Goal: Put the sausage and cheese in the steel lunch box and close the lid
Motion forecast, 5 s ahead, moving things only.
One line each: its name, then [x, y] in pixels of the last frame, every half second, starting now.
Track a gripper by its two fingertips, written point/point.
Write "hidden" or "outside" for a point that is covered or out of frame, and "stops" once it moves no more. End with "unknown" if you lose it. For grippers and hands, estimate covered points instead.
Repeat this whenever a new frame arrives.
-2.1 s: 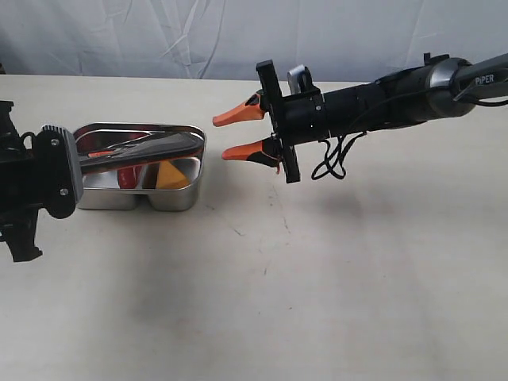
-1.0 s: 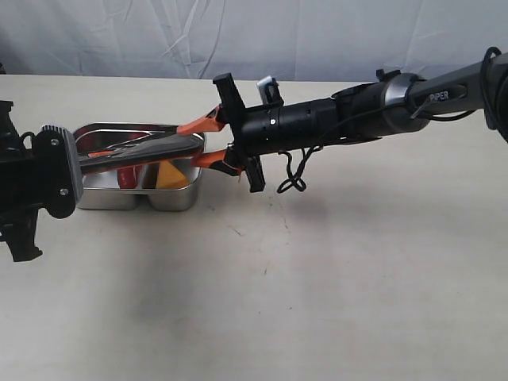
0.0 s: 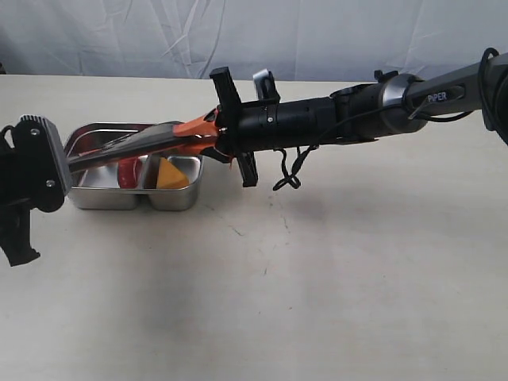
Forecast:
dark transparent lid with orange valve: [126, 146] [121, 157] [120, 144] [123, 120] [127, 124] [129, 137] [130, 149] [130, 155] stops
robot's left gripper: [55, 162]/[59, 176] [59, 178]/[72, 219] [41, 138]/[60, 184] [43, 121]/[55, 164] [52, 123]/[64, 165] [63, 134]/[71, 176] [65, 151]/[73, 192] [55, 161]/[66, 202] [48, 140]/[59, 190] [27, 104]/[49, 156] [44, 182]/[45, 182]
robot's right gripper: [174, 131]/[179, 145] [174, 136]/[178, 147] [175, 130]/[180, 141] [165, 126]/[171, 137] [158, 150]/[166, 160] [165, 163]/[174, 173] [174, 171]/[184, 182] [175, 173]/[185, 184] [178, 171]/[188, 181] stops

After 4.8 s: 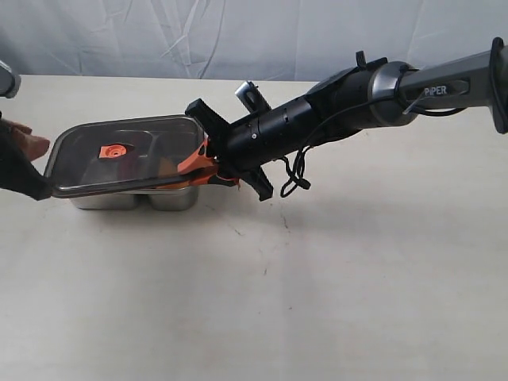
robot's left gripper: [33, 136]/[49, 147] [17, 214]/[17, 214] [30, 196]/[31, 196] [42, 193]/[42, 193] [48, 164]/[48, 164] [42, 182]/[42, 182] [42, 151]/[42, 151] [35, 161]/[36, 161] [23, 174]/[23, 174] [50, 201]/[51, 201] [56, 196]/[57, 196]
robot's right gripper: [178, 169]/[188, 180] [177, 167]/[187, 178] [176, 165]/[186, 176] [176, 165]/[186, 176] [173, 171]/[182, 182] [171, 176]/[181, 187] [171, 176]/[188, 195] [190, 175]/[205, 193] [227, 177]/[227, 177] [211, 186]/[211, 186] [211, 186]/[211, 186]

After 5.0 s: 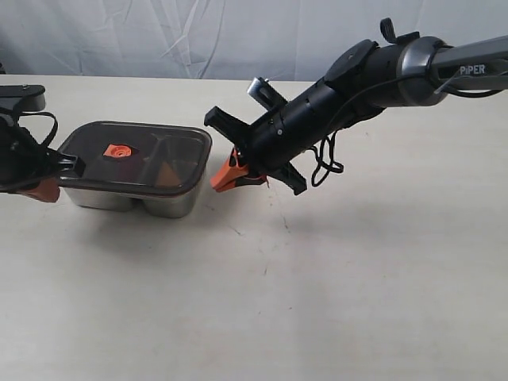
robot's left gripper: [56, 196]/[57, 196] [57, 188]/[57, 189] [56, 194]/[57, 194] [45, 183]/[45, 183] [45, 182]/[45, 182] [29, 168]/[30, 168] [46, 123]/[46, 123] [74, 150]/[74, 150] [76, 151]/[76, 151] [83, 156]/[83, 156] [83, 155]/[84, 155]
robot's right gripper: [211, 186]/[211, 186] [196, 191]/[196, 191] [198, 185]/[198, 185] [202, 178]/[202, 178] [200, 174]/[200, 174] [201, 178]/[201, 178] [201, 104]/[201, 104] [193, 143]/[193, 143] [181, 163]/[181, 163] [183, 173]/[183, 173] [183, 178]/[183, 178]

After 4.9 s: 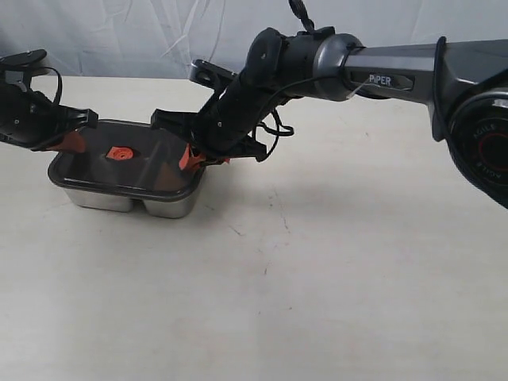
robot's left gripper: [84, 155]/[84, 155] [81, 148]/[81, 148] outside outside outside stops
robot's right gripper: [183, 178]/[183, 178] [186, 167]/[186, 167] [273, 19]/[273, 19] [405, 71]/[405, 71] [414, 152]/[414, 152] outside outside outside outside stops

